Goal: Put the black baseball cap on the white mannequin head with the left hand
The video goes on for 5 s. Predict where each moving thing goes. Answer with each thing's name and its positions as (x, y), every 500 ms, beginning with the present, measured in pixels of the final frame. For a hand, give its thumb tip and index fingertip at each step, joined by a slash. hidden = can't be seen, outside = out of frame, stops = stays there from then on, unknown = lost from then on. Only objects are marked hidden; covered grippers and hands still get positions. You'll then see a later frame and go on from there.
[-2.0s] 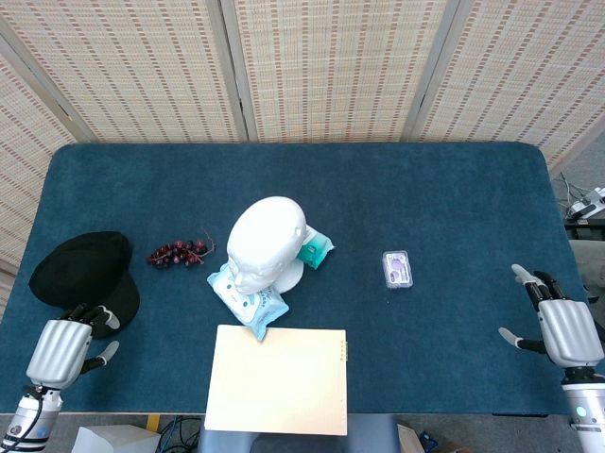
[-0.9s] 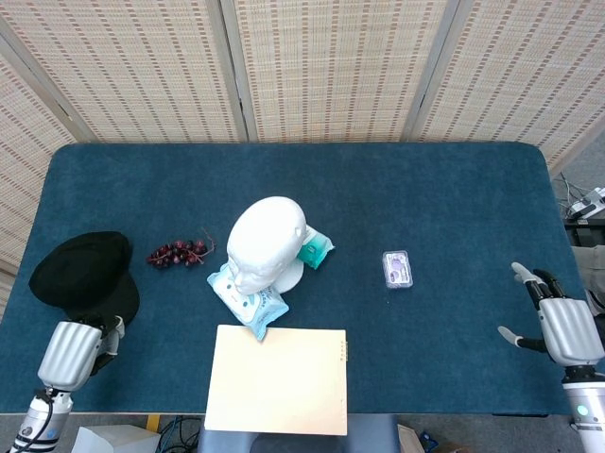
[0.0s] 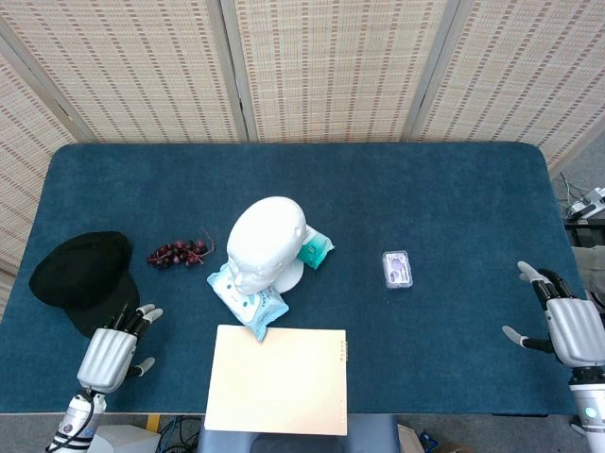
black baseball cap: (87, 279) (87, 279) (87, 279) (87, 279) (86, 279) (85, 278) (83, 277) (80, 274) (76, 270) (73, 266) (72, 265)
left hand: (153, 359)/(162, 311) (150, 344)/(155, 296) (139, 334)/(138, 288) (132, 335)/(128, 300) (126, 334)/(121, 305) (122, 333)/(115, 304) (114, 329)/(107, 301) (105, 326)/(96, 297) (96, 319)/(86, 293) (91, 312)/(78, 293) (90, 311)/(79, 299)

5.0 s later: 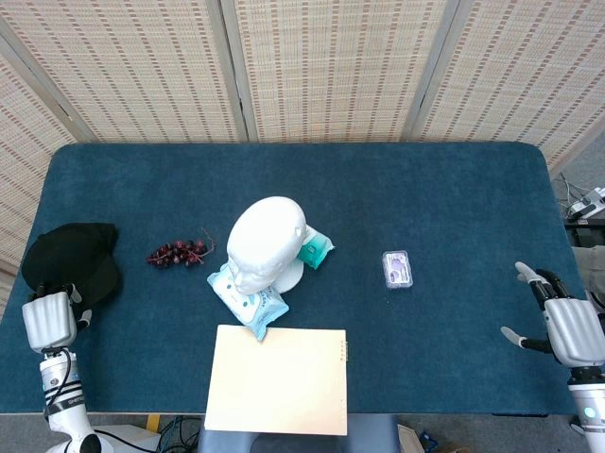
black baseball cap: (72, 265) (69, 261) (68, 259) (69, 254) (74, 249) (98, 239) (109, 231) (127, 223) (144, 218) (171, 217) (196, 209)
left hand: (90, 311)/(79, 299) (82, 305)/(78, 297) (78, 300)/(74, 293) (74, 291)/(71, 285) (75, 286)/(73, 280) (78, 277)/(75, 273) (81, 275)/(78, 269) (91, 273)/(88, 266) (102, 273)/(99, 264) (128, 276)/(125, 267) (162, 267)/(159, 260)
right hand: (502, 327)/(516, 263) (502, 327)/(517, 263) (503, 327)/(519, 262) (503, 328)/(519, 263) (503, 329)/(518, 264) (504, 328)/(521, 263) (505, 327)/(522, 263) (506, 327)/(523, 263) (507, 327)/(525, 263) (510, 327)/(528, 262) (511, 327)/(531, 262)

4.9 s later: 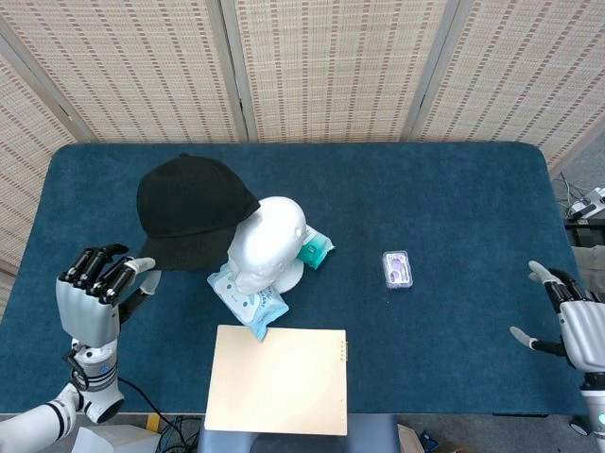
black baseball cap: (193, 211) (210, 201) (228, 199) (247, 207) (263, 216) (272, 227) (274, 237) (269, 243) (265, 249) (264, 254) (263, 258)
left hand: (157, 270)/(154, 262) (181, 258)/(180, 249) (205, 257)/(204, 249) (230, 267)/(230, 259) (250, 275)/(251, 267) (259, 284)/(261, 277) (259, 296)/(261, 288) (252, 300)/(254, 292) (241, 305)/(243, 296) (235, 312)/(237, 303) (232, 317)/(233, 308)
right hand: (510, 327)/(530, 262) (512, 327)/(533, 261) (513, 327)/(534, 261) (515, 327)/(536, 261) stops

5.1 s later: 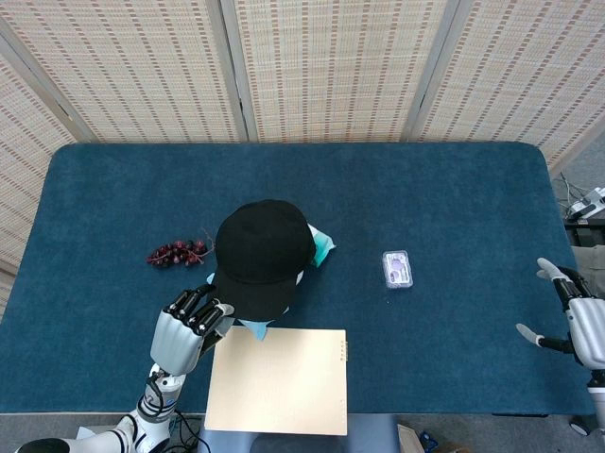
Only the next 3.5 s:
left hand: (232, 318)/(233, 310) (228, 310)/(235, 288) (212, 310)/(216, 279) (197, 308)/(199, 275) (176, 306)/(176, 273) (149, 307)/(151, 274) (122, 313)/(129, 285) (99, 328)/(107, 306)
right hand: (517, 325)/(539, 259) (516, 325)/(538, 259) (516, 325)/(537, 260) (514, 326)/(535, 260) (514, 326)/(534, 260) (513, 326)/(533, 260) (509, 325)/(528, 260) (506, 325)/(523, 260)

